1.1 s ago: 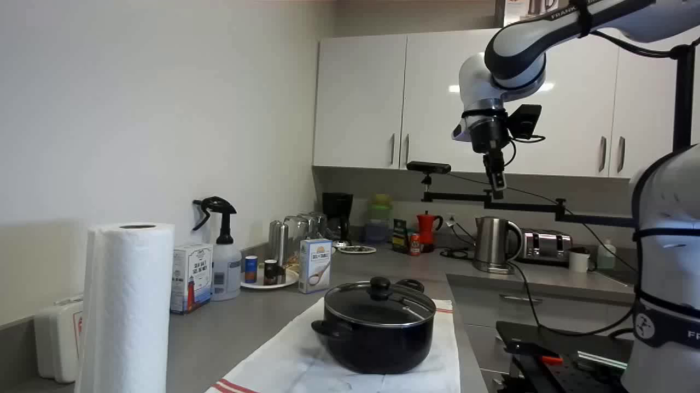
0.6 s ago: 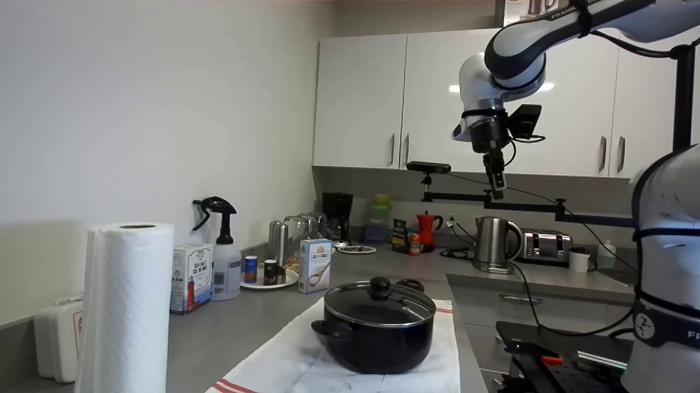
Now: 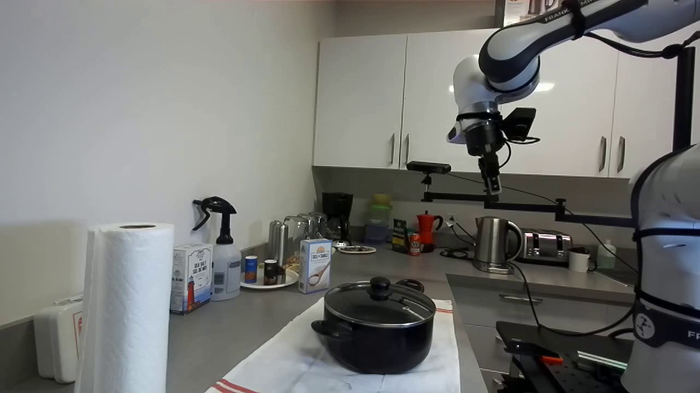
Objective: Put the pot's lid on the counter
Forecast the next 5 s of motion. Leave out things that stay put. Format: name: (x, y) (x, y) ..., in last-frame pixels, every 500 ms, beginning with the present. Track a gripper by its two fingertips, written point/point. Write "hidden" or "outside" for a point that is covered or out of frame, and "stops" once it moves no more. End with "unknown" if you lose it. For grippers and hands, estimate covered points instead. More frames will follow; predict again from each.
glass pot lid with black knob: (380, 302) (380, 302) (380, 302) (380, 302) (380, 302) (380, 302) (380, 302) (379, 302) (379, 302) (379, 294) (379, 285)
gripper: (494, 202)/(496, 196) (470, 211)/(469, 210) (442, 224)/(435, 228) (426, 240)/(418, 247) (412, 254)/(403, 264) (397, 264)/(386, 275) (390, 273)/(377, 284) (388, 279)/(376, 289) (385, 284)/(379, 290) (385, 281)/(378, 287) (385, 264)/(379, 270)

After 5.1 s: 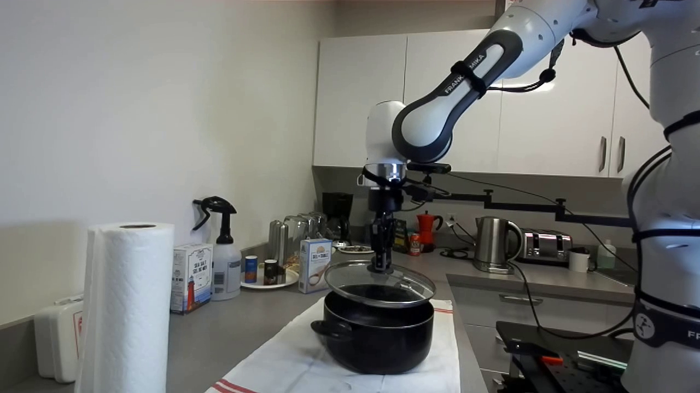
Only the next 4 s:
glass pot lid with black knob: (380, 283) (385, 302) (395, 331) (417, 365) (422, 391) (384, 392) (359, 392) (355, 392) (351, 392)
gripper: (386, 263)/(380, 269) (388, 276)/(386, 285) (395, 296)/(400, 309) (418, 331)/(432, 350) (419, 364)/(436, 388) (386, 387)/outside outside (354, 392)/outside (343, 367)/outside

